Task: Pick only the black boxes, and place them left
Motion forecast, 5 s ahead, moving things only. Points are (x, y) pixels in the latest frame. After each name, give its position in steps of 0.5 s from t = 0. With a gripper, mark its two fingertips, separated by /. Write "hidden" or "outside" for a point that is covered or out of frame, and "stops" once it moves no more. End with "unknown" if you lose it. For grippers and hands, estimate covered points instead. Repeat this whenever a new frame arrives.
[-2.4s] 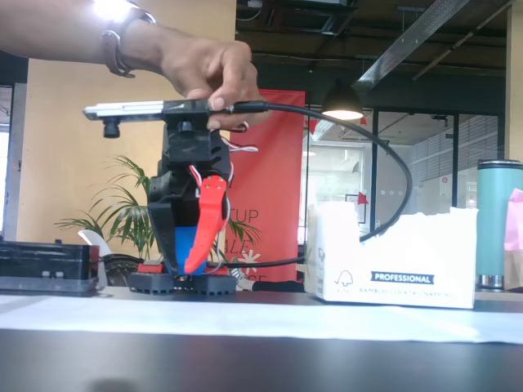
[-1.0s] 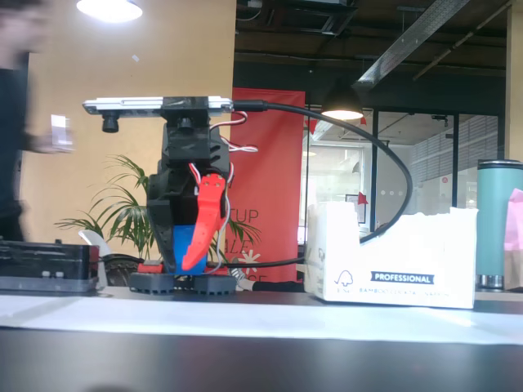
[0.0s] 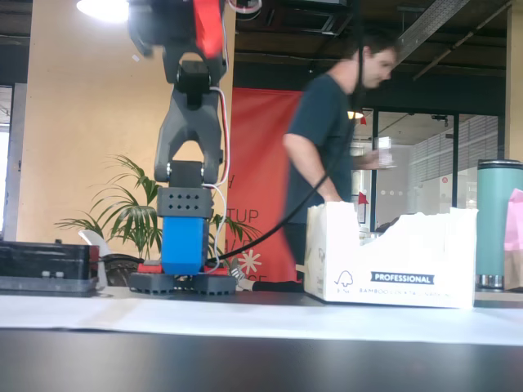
black and white box: hidden hidden hidden hidden hidden hidden (288, 41) (385, 74) (400, 173) (408, 242) (394, 259)
gripper: (153, 68)/(211, 63) (10, 49)/(130, 82) outside/(33, 120) outside outside (61, 228)/(94, 229) (292, 77)/(324, 62) (392, 108)/(416, 96) (388, 201)/(411, 198) (386, 211)/(458, 212) (341, 142)/(424, 130)

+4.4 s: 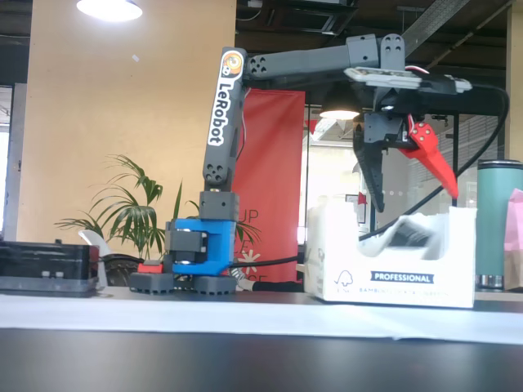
black and white box: (411, 238) (397, 255) (392, 259) stops
black and white box: hidden hidden hidden hidden (4, 260) (17, 261) (33, 261) (116, 239) (254, 165) (374, 111) (407, 176)
orange cube: hidden (1, 294) (13, 295) (38, 296) (71, 298) (106, 299) (143, 300) (172, 301) (206, 302) (243, 303) (302, 305)
yellow cube: hidden hidden hidden hidden hidden hidden (2, 293) (19, 295) (51, 296) (86, 297) (147, 299)
gripper: (385, 214)/(456, 214) (360, 152)/(435, 140) (180, 115)/(291, 108) (47, 98)/(155, 103) outside/(65, 163) outside/(69, 232) outside/(71, 324) (95, 282)/(137, 285) (288, 143)/(329, 132) (376, 150)/(407, 138) (399, 213)/(431, 210)

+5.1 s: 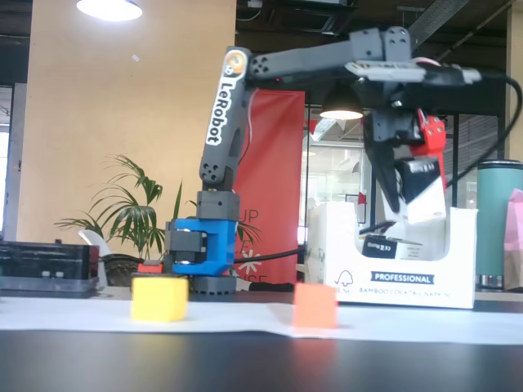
black and white box: (413, 191) (427, 263) stops
black and white box: hidden (4, 265) (35, 268) (83, 270) (136, 272) (193, 274) (154, 259) (304, 95) (373, 136) (353, 204) (354, 244)
orange cube: (315, 305) (360, 308) (416, 310) (461, 311) (508, 312) hidden hidden hidden hidden hidden hidden
yellow cube: (159, 299) (204, 301) (261, 303) (306, 305) (356, 306) (410, 309) (445, 310) (485, 311) (520, 312) hidden hidden
green cube: hidden (20, 286) hidden hidden hidden hidden (226, 293) (261, 294) (297, 296) (322, 296) (359, 298)
gripper: (401, 223)/(433, 221) (399, 228)/(475, 227) (286, 146)/(374, 139) (151, 152)/(259, 154) (121, 209)/(241, 211) (157, 311)/(286, 317) (136, 314)/(182, 318) (298, 134)/(338, 122) (374, 177)/(403, 165) (343, 232)/(376, 227) (321, 183)/(391, 168)

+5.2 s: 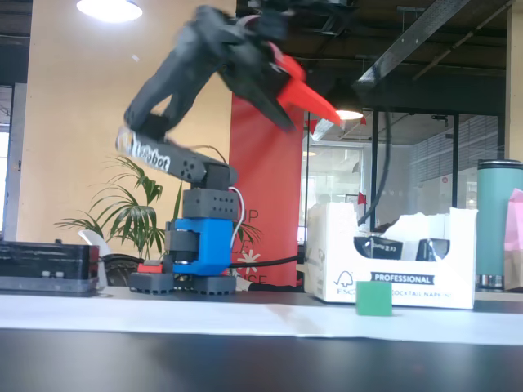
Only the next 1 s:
green cube: (373, 298) (409, 300) (413, 300)
gripper: (294, 131)/(356, 134) (222, 58)/(223, 58) (150, 224)/(150, 224)

